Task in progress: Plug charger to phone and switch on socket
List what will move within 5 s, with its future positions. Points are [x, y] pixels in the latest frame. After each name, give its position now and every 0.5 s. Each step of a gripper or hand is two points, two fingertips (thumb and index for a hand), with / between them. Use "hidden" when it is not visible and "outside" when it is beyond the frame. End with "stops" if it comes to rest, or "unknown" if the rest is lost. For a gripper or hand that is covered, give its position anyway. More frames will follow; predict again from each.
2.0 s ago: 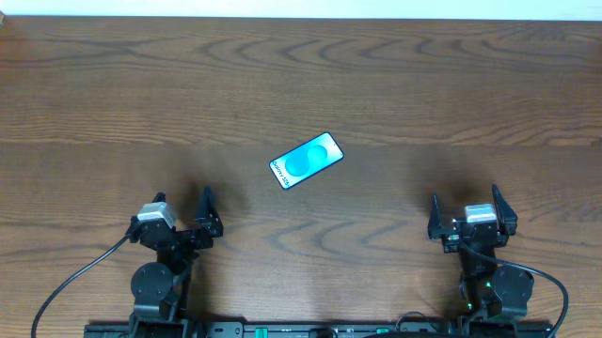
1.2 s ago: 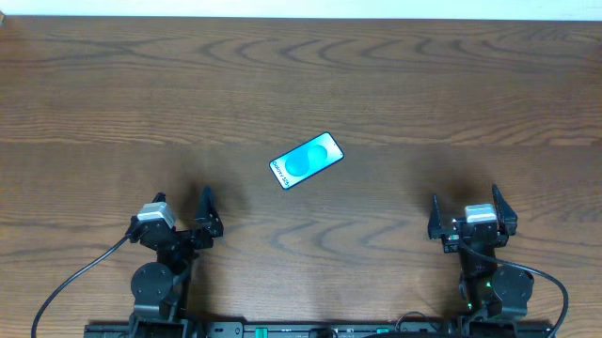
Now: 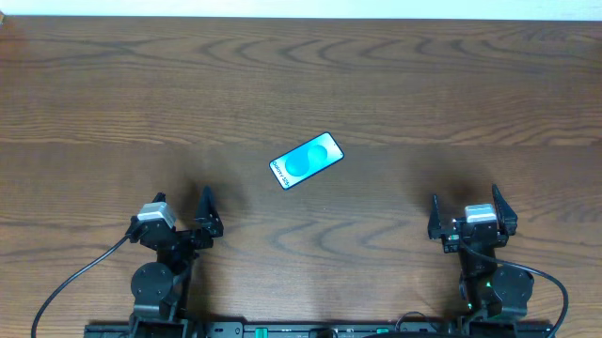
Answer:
white power strip: hidden hidden hidden hidden hidden [580, 222] [585, 223] [592, 226] [595, 226] [583, 215] [555, 184]
black charging cable: hidden hidden hidden hidden hidden [564, 225] hidden hidden hidden hidden [568, 163]

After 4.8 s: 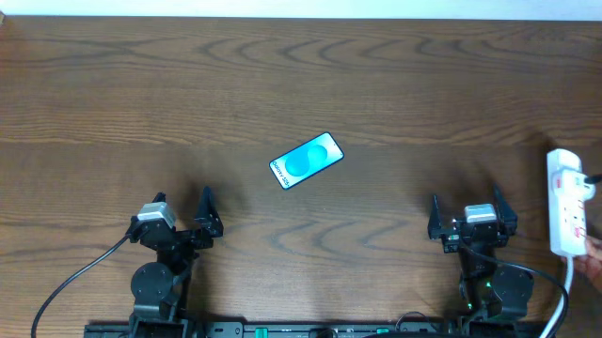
white power strip: [566, 203] [538, 157] [510, 111] [492, 86] [488, 90] [485, 91] [487, 95] [488, 96] [483, 95] [483, 93] [482, 90]
black charging cable: [598, 178] [522, 141] [446, 103] [392, 92] [381, 133] [381, 159] [384, 158] [386, 157] [386, 157] [387, 153] [388, 150]
hand on the left: outside outside outside [313, 79]/[298, 77] [345, 100]/[328, 96] outside [532, 305]/[519, 306] [529, 280]/[515, 279] [523, 238]/[507, 235] [520, 153]/[487, 155] [510, 120]/[471, 116]
hand on the right: [586, 241]/[583, 238] [557, 191]/[555, 188] [527, 142]/[526, 138] [509, 112]/[507, 109] [506, 113]/[504, 111] [503, 113]/[503, 109] [509, 117]/[508, 113] [510, 118]/[509, 117] [506, 116]/[506, 118] [506, 115]/[505, 119] [505, 97]/[505, 90]

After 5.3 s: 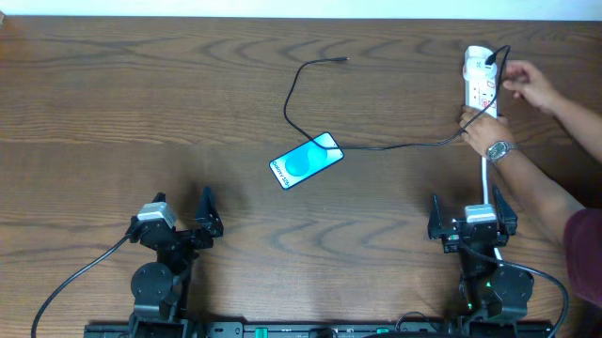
black charging cable: [388, 148] [386, 151] [386, 153] [386, 154] [386, 154] [386, 154] [386, 154] [386, 154] [386, 154] [391, 146] [415, 158]
hand on the left: [503, 117]/[465, 107] [501, 119]/[463, 110] [498, 120]/[460, 112] [497, 116]/[462, 107] [496, 107]/[469, 98] [489, 105]/[472, 95] [491, 111]/[475, 101] [491, 122]/[470, 112] [574, 267]/[559, 269] outside outside
hand on the right: [504, 84]/[504, 69] [495, 81]/[490, 57] [489, 79]/[480, 50] [489, 79]/[477, 49] [487, 73]/[474, 49] [484, 61]/[473, 49] [474, 59]/[472, 50] [468, 59]/[472, 49] [516, 40]/[513, 30] [429, 115]/[422, 110] [417, 150]/[405, 140]

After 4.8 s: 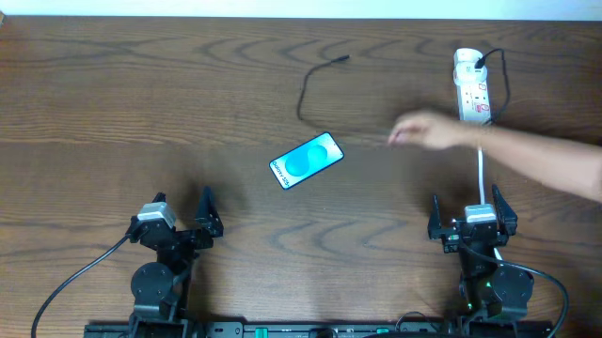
black charging cable: [400, 135] [437, 192] [436, 207] stops
hand on the right: [393, 142]/[389, 141] [453, 162]/[429, 139] [567, 98]/[566, 83] outside outside outside outside outside outside outside outside

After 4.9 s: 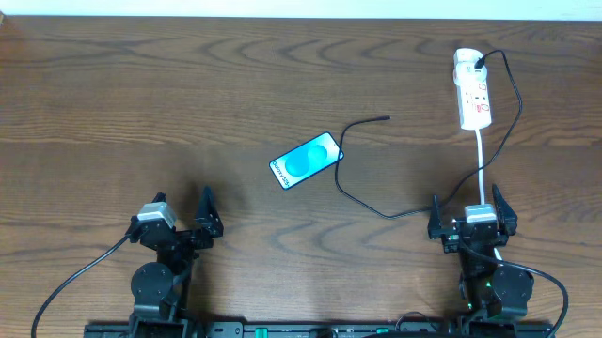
robot's left gripper: [164, 194]/[206, 189] [164, 194]/[206, 189] [164, 194]/[206, 189] [164, 194]/[206, 189] [164, 194]/[206, 189] [172, 193]/[214, 191] [198, 192]/[238, 195] [210, 148]/[254, 158] [241, 149]/[277, 175] [258, 151]/[291, 179] [265, 142]/[297, 166]

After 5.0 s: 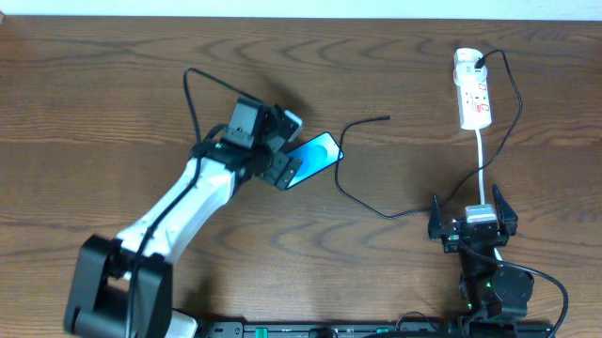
smartphone with blue screen: [307, 161] [307, 161] [307, 161] [307, 161] [306, 163] [305, 167] [307, 170] [309, 174] stops
robot's left gripper: [265, 142]/[297, 166] [282, 144]/[305, 174] [288, 132]/[310, 162] [293, 136]/[314, 167] [295, 142]/[315, 173] [295, 149]/[316, 180] [291, 157]/[319, 181] [291, 160]/[326, 177] [290, 158]/[329, 163] [290, 165]/[328, 168] [292, 169]/[330, 171]

